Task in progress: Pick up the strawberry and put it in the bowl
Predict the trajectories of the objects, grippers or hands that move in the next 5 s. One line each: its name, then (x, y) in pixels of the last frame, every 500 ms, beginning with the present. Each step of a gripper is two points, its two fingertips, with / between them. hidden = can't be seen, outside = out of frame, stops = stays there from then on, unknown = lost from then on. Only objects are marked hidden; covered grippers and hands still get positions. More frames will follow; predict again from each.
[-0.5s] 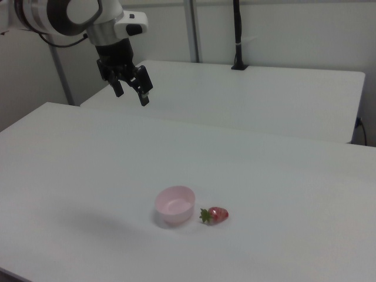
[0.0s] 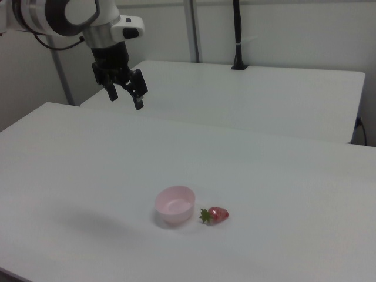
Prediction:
red strawberry: (214, 215) (214, 215) (214, 215) (214, 215) (214, 215) (214, 215) (213, 212) (205, 206) (185, 196) (168, 190) (171, 205)
gripper: (138, 107)/(115, 99) (138, 108)/(115, 100) (167, 141)/(145, 131) (203, 190)/(188, 173) (231, 215)/(216, 197) (227, 222)/(216, 201) (220, 222)/(213, 207) (218, 213)/(213, 204) (186, 183)/(179, 175) (176, 197)/(168, 190) (183, 194)/(165, 179)

